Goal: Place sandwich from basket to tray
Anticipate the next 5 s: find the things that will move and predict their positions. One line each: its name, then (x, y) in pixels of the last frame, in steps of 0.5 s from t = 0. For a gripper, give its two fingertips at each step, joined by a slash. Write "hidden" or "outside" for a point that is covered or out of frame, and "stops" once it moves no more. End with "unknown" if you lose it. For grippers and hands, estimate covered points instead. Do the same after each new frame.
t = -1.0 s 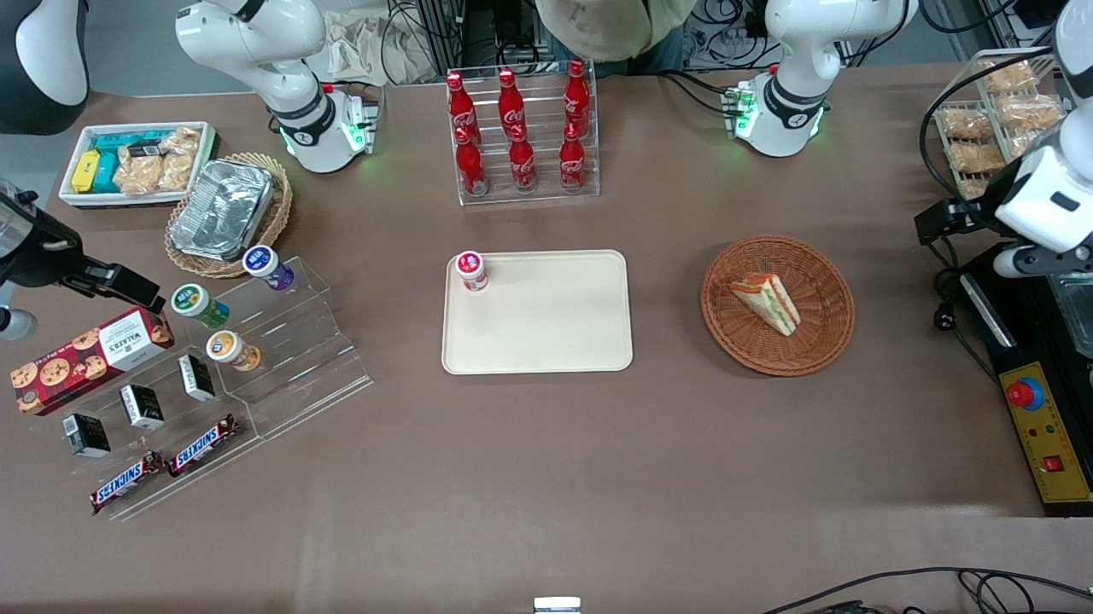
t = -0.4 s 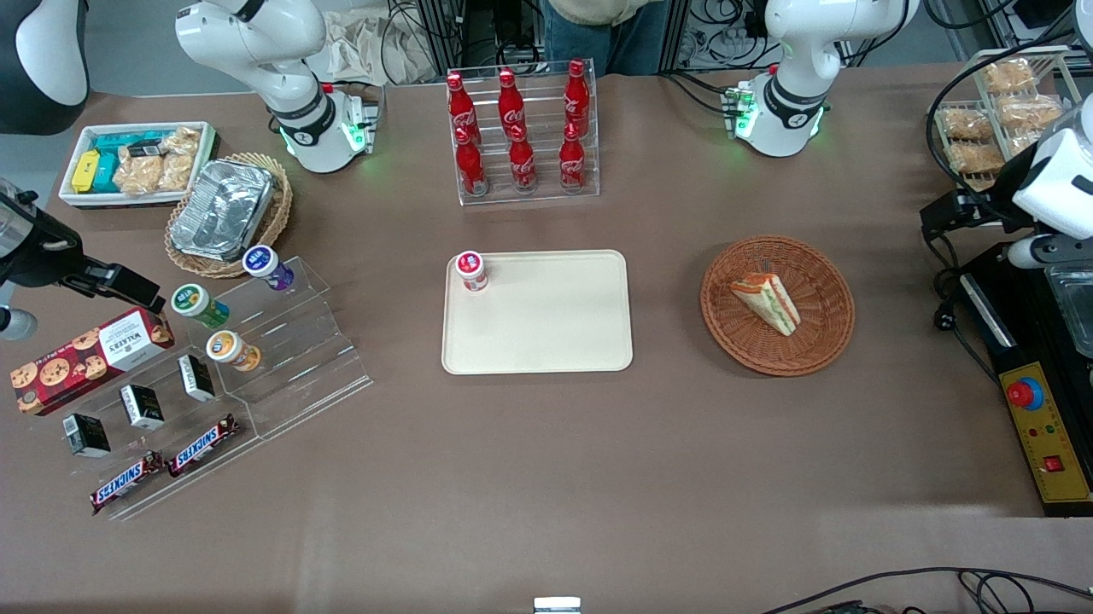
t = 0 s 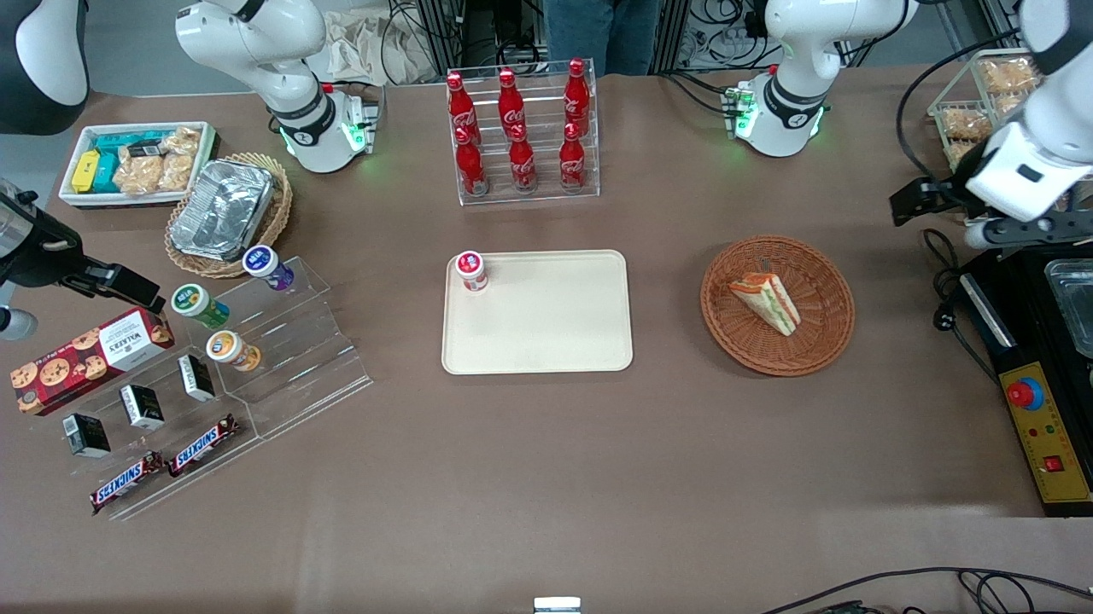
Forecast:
wrapped triangular sandwich: (767, 302) (767, 302) (767, 302) (767, 302) (767, 302) (767, 301) (767, 297) (813, 268) (844, 247) (814, 237) (739, 247)
gripper: (899, 220)/(966, 213) (857, 236)/(912, 229) (832, 274)/(873, 254) (798, 304)/(831, 277) (764, 314)/(792, 285) (755, 323)/(779, 297) (761, 308)/(769, 300) (813, 272)/(819, 265) (847, 250)/(854, 245) (806, 235)/(815, 232) (734, 235)/(743, 233)

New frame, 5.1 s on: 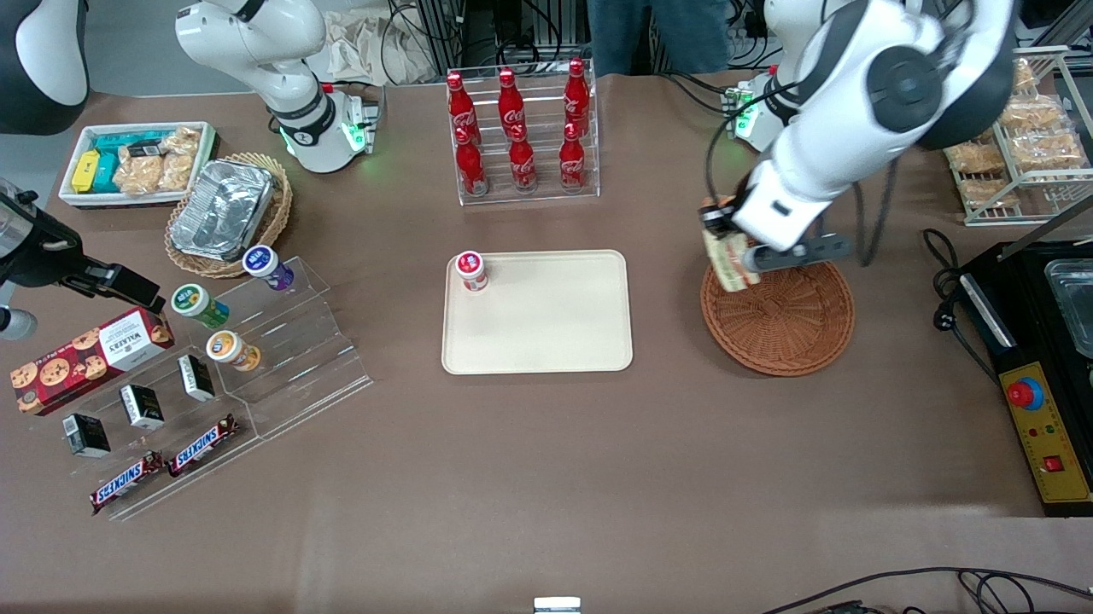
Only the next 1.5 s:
wrapped triangular sandwich: (728, 249) (640, 293) (602, 314) (596, 329)
gripper: (719, 237)/(728, 236) (633, 273)/(642, 273) (588, 297)/(596, 298) (588, 311)/(595, 312)

